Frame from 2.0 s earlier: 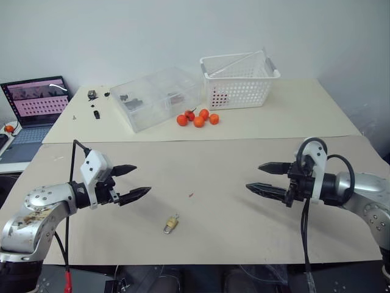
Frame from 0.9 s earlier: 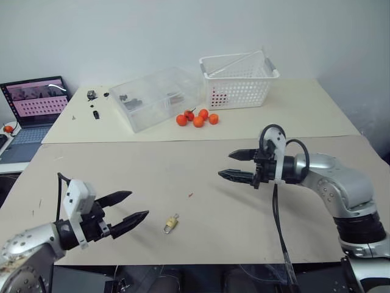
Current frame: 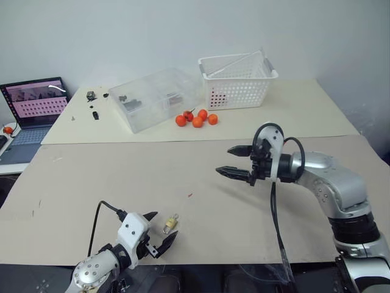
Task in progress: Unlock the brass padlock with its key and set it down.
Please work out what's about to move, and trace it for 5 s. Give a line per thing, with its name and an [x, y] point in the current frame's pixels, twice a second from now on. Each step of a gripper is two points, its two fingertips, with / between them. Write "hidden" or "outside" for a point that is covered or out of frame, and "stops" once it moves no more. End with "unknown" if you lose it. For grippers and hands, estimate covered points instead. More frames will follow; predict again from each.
brass padlock: [171, 225] [170, 225] [168, 226] [168, 225] [162, 215] [160, 176] [191, 181] [202, 185] [209, 186] stops
small silver key: [175, 217] [175, 217] [174, 218] [174, 218] [169, 210] [169, 173] [202, 181] [212, 187] [219, 188] stops
left gripper: [158, 212]/[178, 231] [165, 210]/[185, 228] [163, 214]/[180, 230] [163, 217]/[174, 226] [160, 212]/[166, 219] [160, 173]/[164, 180] [192, 177]/[193, 186] [204, 183]/[203, 190] [211, 183]/[209, 191] [214, 182]/[212, 189] [214, 182]/[212, 190]
right gripper: [227, 151]/[215, 169] [235, 151]/[221, 168] [235, 151]/[222, 168] [236, 151]/[222, 168] [236, 153]/[222, 170] [238, 156]/[225, 175] [234, 165]/[226, 194] [227, 170]/[223, 194] [222, 172]/[219, 188] [222, 173]/[219, 189] [225, 176]/[222, 191]

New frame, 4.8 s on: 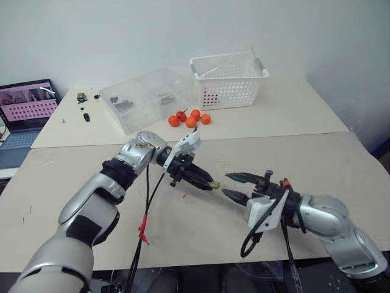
brass padlock: [212, 184] [212, 185] [211, 185] [212, 182] [212, 181] [215, 180] [215, 181] [218, 185] [221, 189] stops
small silver key: [222, 187] [222, 187] [222, 187] [223, 184] [223, 184] [225, 182] [225, 182] [228, 186] [231, 191] stops
left gripper: [214, 182]/[212, 189] [214, 182]/[212, 190] [213, 182]/[211, 190] [214, 179]/[212, 187] [214, 178]/[213, 186] [217, 177]/[215, 186] [217, 178]/[215, 186] [219, 182]/[218, 190] [222, 185]/[220, 194] [222, 185]/[220, 193] [224, 177]/[220, 189]
right gripper: [225, 175]/[222, 190] [224, 179]/[222, 193] [224, 184]/[223, 189] [225, 182]/[224, 185] [224, 182]/[223, 185] [222, 181]/[219, 188] [226, 177]/[225, 193] [224, 176]/[223, 194] [221, 177]/[220, 194] [222, 182]/[221, 193] [222, 183]/[221, 192]

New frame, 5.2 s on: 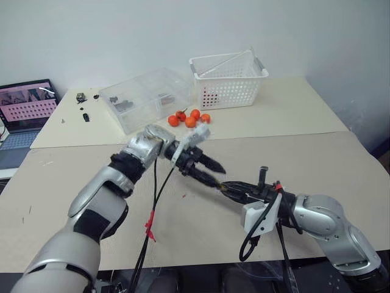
brass padlock: [221, 187] [224, 181] [224, 179] [225, 175] [223, 165] [224, 172] [224, 178] [224, 182] [225, 184] [226, 180] [219, 176]
small silver key: [231, 189] [235, 184] [235, 183] [236, 178] [234, 168] [235, 175] [234, 181] [234, 185] [235, 188] [236, 184] [228, 180]
left gripper: [226, 173]/[221, 186] [215, 151]/[215, 156] [224, 167]/[223, 168] [223, 173]/[222, 175] [222, 178]/[221, 180] [221, 178]/[221, 180] [222, 177]/[222, 179] [224, 177]/[223, 179] [224, 174]/[223, 178] [209, 167]/[209, 178] [184, 170]/[183, 192]
right gripper: [222, 183]/[221, 191] [226, 178]/[225, 185] [226, 176]/[225, 184] [227, 172]/[225, 179] [226, 161]/[224, 169] [226, 169]/[225, 176] [225, 175]/[224, 183] [225, 178]/[224, 186] [226, 181]/[225, 188] [227, 177]/[226, 184] [219, 173]/[220, 180]

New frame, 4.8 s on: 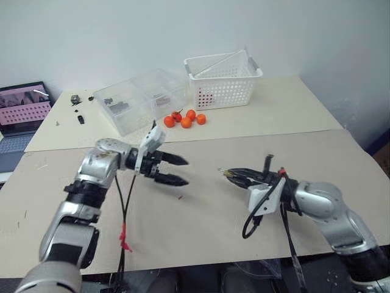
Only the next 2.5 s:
brass padlock: [227, 173] [207, 181] [207, 184] [215, 188] [223, 190] [221, 190]
small silver key: [236, 176] [215, 184] [216, 186] [225, 188] [232, 189] [230, 189]
left gripper: [189, 164]/[189, 183] [176, 181]/[175, 205] [178, 179]/[178, 204] [183, 179]/[184, 203] [187, 173]/[188, 197] [181, 157]/[185, 182]
right gripper: [227, 170]/[227, 177] [207, 179]/[209, 186] [208, 180]/[209, 188] [224, 180]/[226, 192] [244, 180]/[246, 198] [253, 175]/[249, 200]

